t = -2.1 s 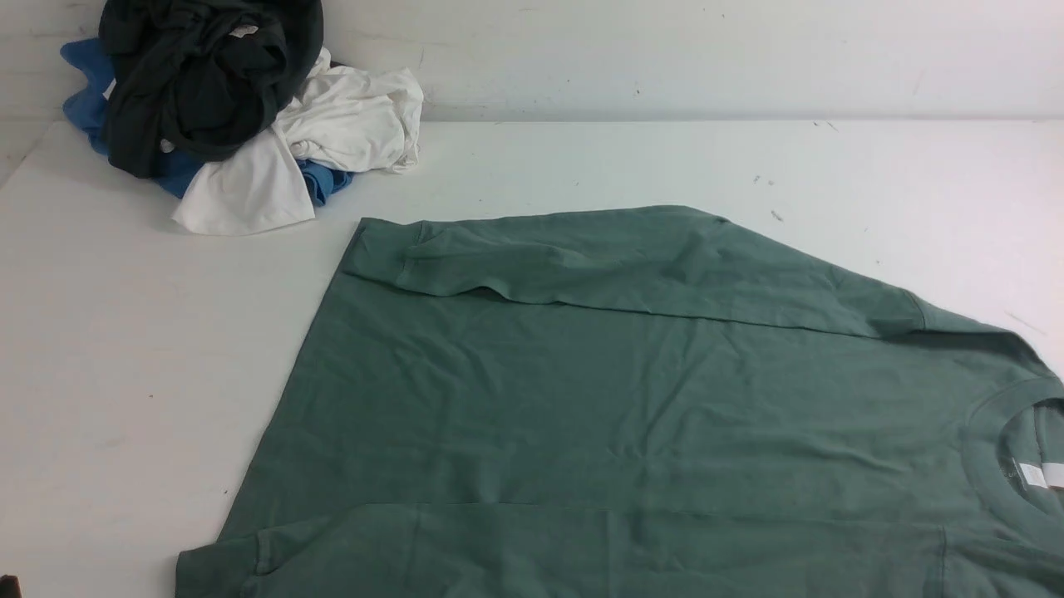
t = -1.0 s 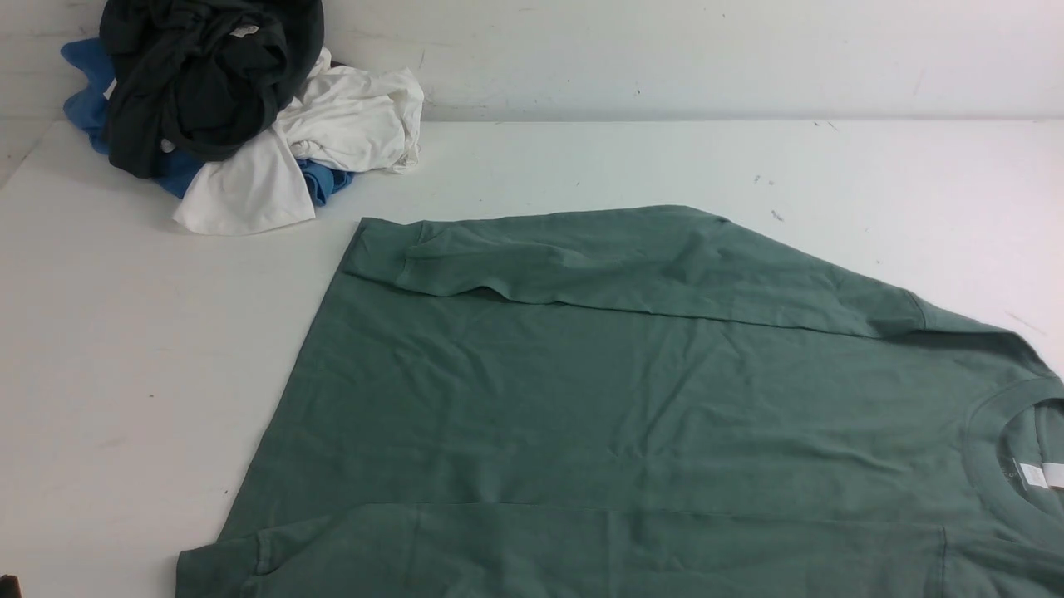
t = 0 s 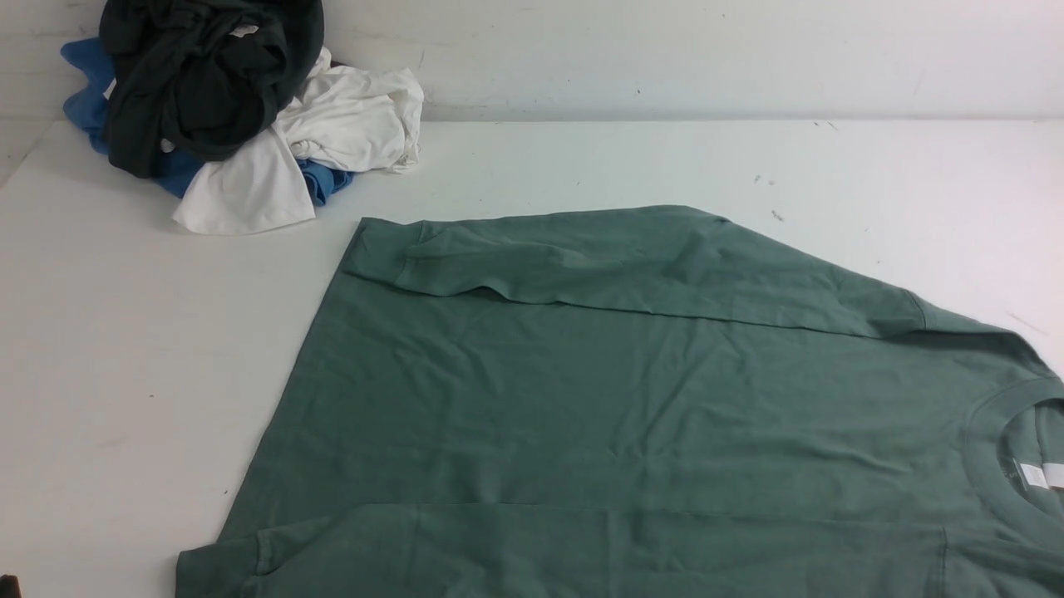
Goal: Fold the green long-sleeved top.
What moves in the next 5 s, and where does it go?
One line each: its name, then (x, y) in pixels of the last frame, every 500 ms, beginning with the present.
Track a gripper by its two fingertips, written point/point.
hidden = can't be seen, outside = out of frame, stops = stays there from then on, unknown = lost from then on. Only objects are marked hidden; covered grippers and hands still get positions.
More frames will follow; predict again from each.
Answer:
robot's left gripper: (10, 596)/(10, 596) (53, 584)/(53, 584) (93, 549)/(93, 549) (96, 529)/(97, 529) (28, 506)/(40, 510) (111, 544)/(178, 560) (172, 569)/(227, 577) (198, 573)/(213, 575) (174, 536)/(186, 538) (177, 548)/(188, 550) (187, 395)/(192, 396)
robot's right gripper: outside outside outside outside (1020, 409)/(1020, 409) (987, 567)/(987, 567) (986, 561)/(986, 561) (984, 554)/(984, 554) (984, 553)/(984, 553) (984, 553)/(984, 553) (965, 490)/(965, 490)

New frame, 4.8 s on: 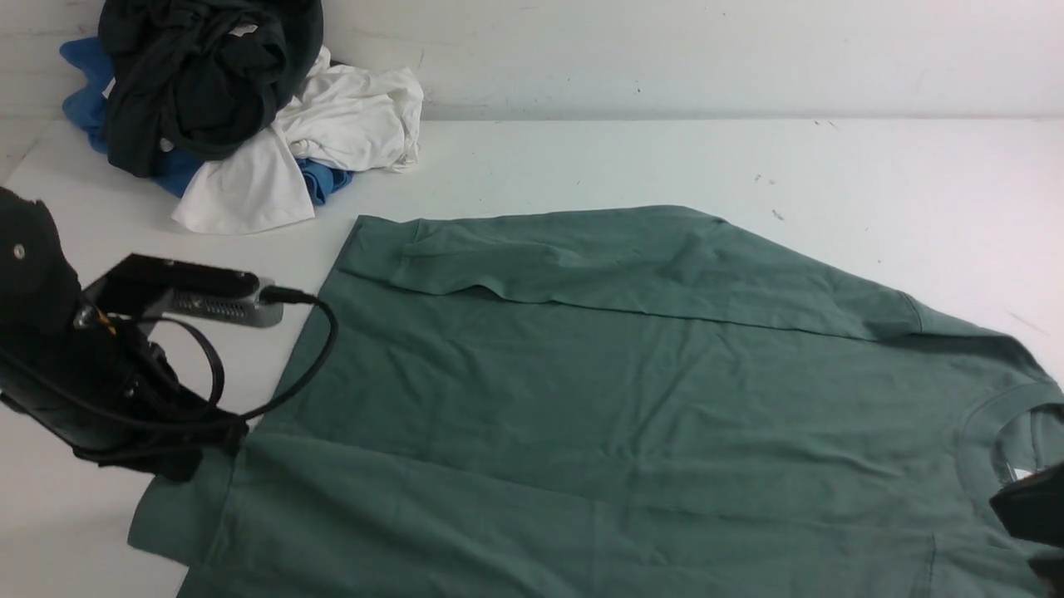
robot's left gripper: (185, 475)/(189, 476) (187, 321)/(192, 322) (261, 287)/(265, 289) (270, 286)/(273, 287) (271, 281)/(275, 283) (306, 233)/(310, 235) (330, 284)/(341, 288) (327, 217)/(385, 227) (376, 230)/(421, 237) (360, 228)/(405, 239) (378, 244)/(380, 244)
robot's right gripper: (1009, 517)/(1009, 517) (875, 490)/(884, 484) (859, 486)/(906, 465) (867, 508)/(906, 494) (914, 507)/(916, 506) (983, 495)/(985, 495) (967, 479)/(973, 477) (948, 367)/(998, 354) (909, 354)/(957, 341) (903, 356)/(950, 343) (896, 356)/(944, 343)

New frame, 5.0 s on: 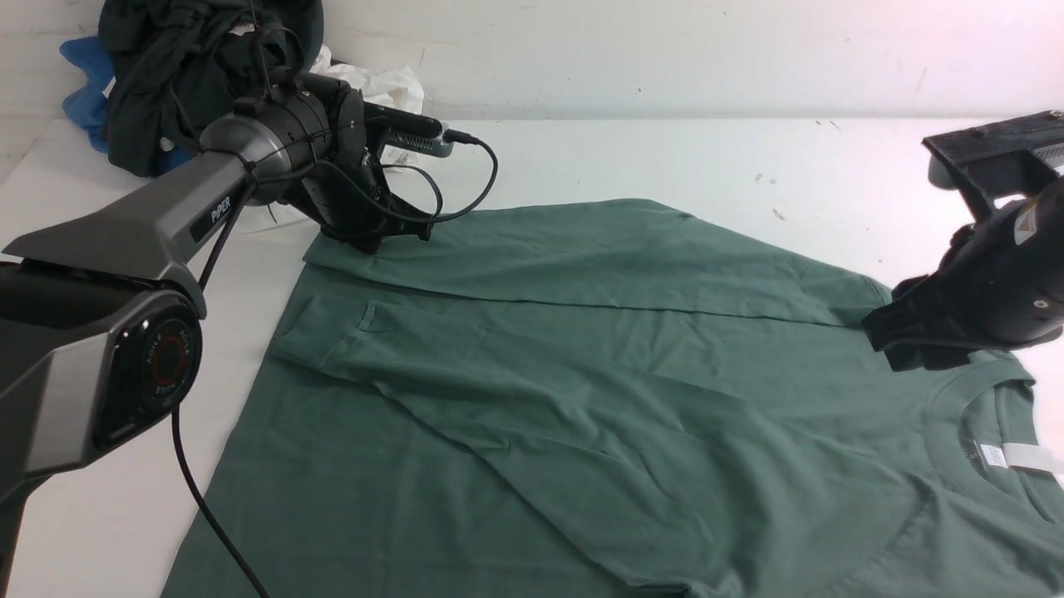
green long-sleeved top: (609, 427) (609, 427) (609, 427) (609, 427) (609, 427) (607, 426) (607, 431) (607, 438) (608, 443) stops
robot's left gripper: (378, 244)/(380, 244) (358, 252)/(365, 256) (360, 277)/(377, 305) (373, 257)/(387, 278) (383, 272)/(385, 274) (374, 239)/(374, 239) (379, 152)/(379, 152) (293, 367)/(293, 367) (306, 397)/(321, 416) (253, 433)/(283, 479) outside
robot's right gripper: (896, 356)/(944, 343) (895, 356)/(942, 343) (893, 357)/(940, 343) (883, 360)/(928, 346) (882, 359)/(928, 345) (882, 359)/(927, 345) (895, 357)/(940, 341) (904, 364)/(950, 347) (924, 356)/(972, 340) (879, 431)/(920, 399) outside/(906, 596)

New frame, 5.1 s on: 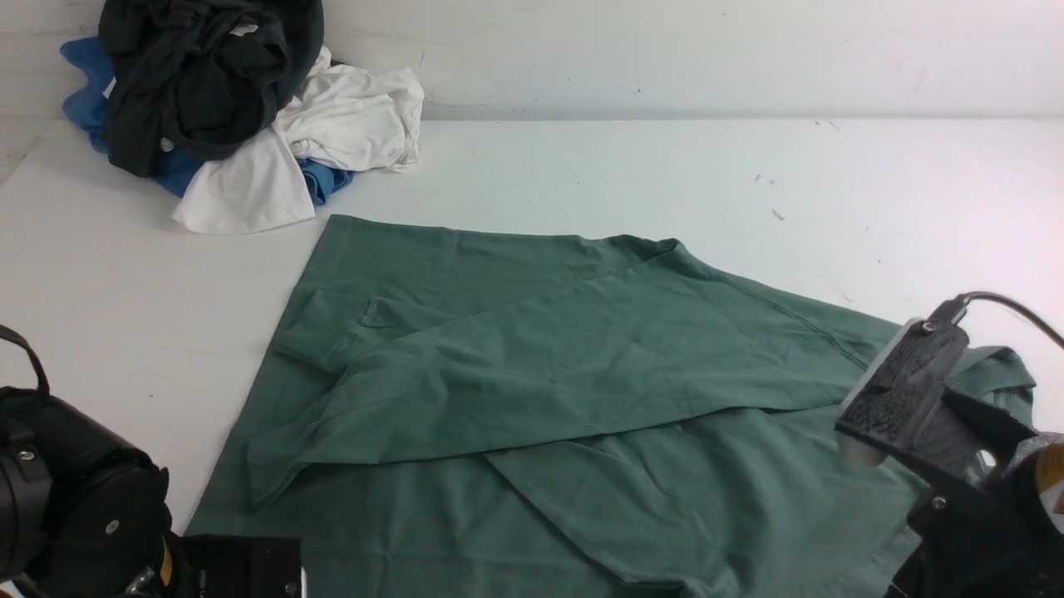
green long-sleeved top: (609, 448) (609, 448) (609, 448) (595, 419) (582, 390) (569, 360) (613, 315) (628, 317) (635, 331) stops
robot's left gripper: outside outside outside outside outside (133, 362)/(134, 365) (272, 179)/(273, 182) (324, 188)/(326, 193) (310, 166)/(332, 198) (349, 300)/(352, 302) (380, 328)/(380, 328)
robot's right gripper: outside outside/(923, 582) outside outside/(882, 589) (893, 583)/(895, 580) (911, 369)/(913, 366) (889, 251)/(891, 249) (856, 266)/(858, 264) (834, 245)/(848, 234) (860, 220)/(905, 205) (893, 455)/(942, 434)

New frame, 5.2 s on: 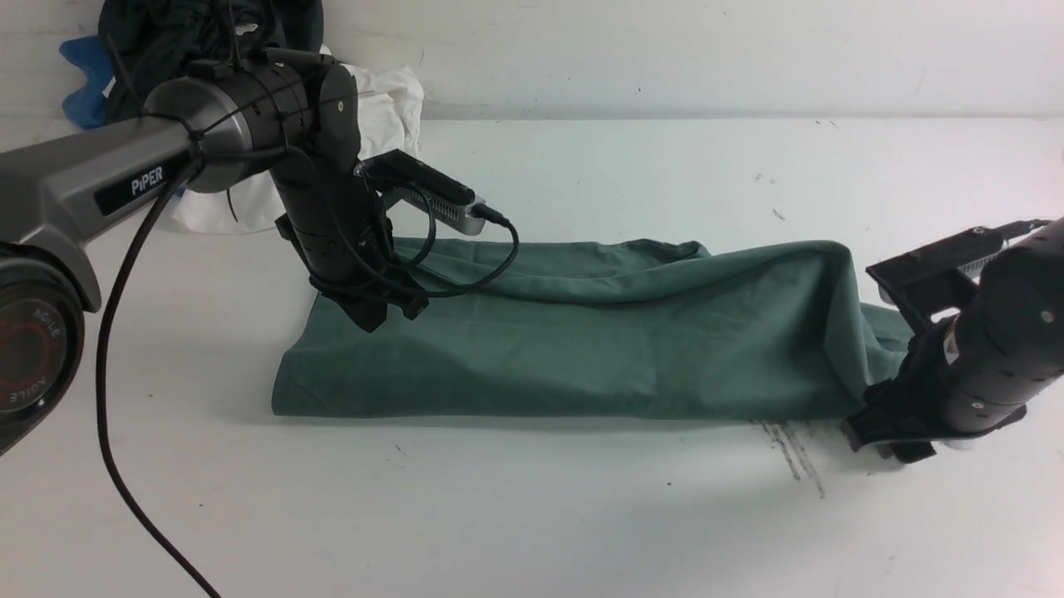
green long-sleeved top: (638, 337) (637, 336) (623, 336) (601, 336) (578, 336) (577, 336) (575, 337) (574, 337) (642, 341) (746, 334) (730, 324)
robot's left gripper: (378, 323)/(378, 323) (365, 337)/(365, 337) (340, 334)/(340, 334) (312, 330)/(312, 330) (312, 330)/(312, 330) (312, 331)/(312, 331) (314, 289)/(314, 289) (321, 298)/(321, 298) (314, 275)/(314, 275) (269, 181)/(269, 181) (268, 185)/(268, 185)
robot's right gripper: (886, 446)/(936, 425) (900, 436)/(906, 434) (985, 282)/(991, 280) (997, 346)/(1002, 346) (979, 322)/(983, 322) (980, 351)/(1016, 350) (978, 364)/(1038, 369) (944, 394)/(1001, 405) (973, 382)/(983, 383) outside (721, 168)/(730, 164)

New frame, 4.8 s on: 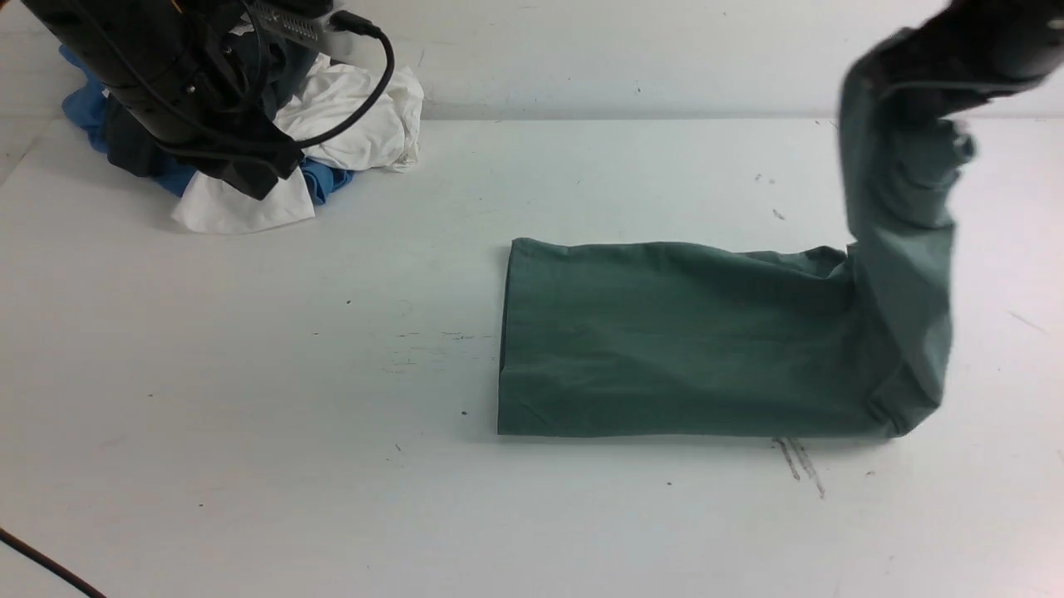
green long-sleeved top: (748, 316) (703, 337) (679, 346) (666, 346) (650, 346) (635, 346) stops
robot's left gripper: (268, 185)/(268, 185) (268, 186)/(268, 186) (279, 185)/(279, 185) (434, 228)/(434, 228) (591, 329)/(591, 329) (509, 396)/(509, 396) (385, 172)/(385, 172) (146, 430)/(146, 430) outside stops
robot's right gripper: (889, 116)/(900, 112) (603, 262)/(611, 259) (488, 259)/(529, 251) (724, 256)/(727, 255) (814, 396)/(814, 396) (791, 375)/(791, 375) (938, 120)/(938, 120) outside outside outside outside

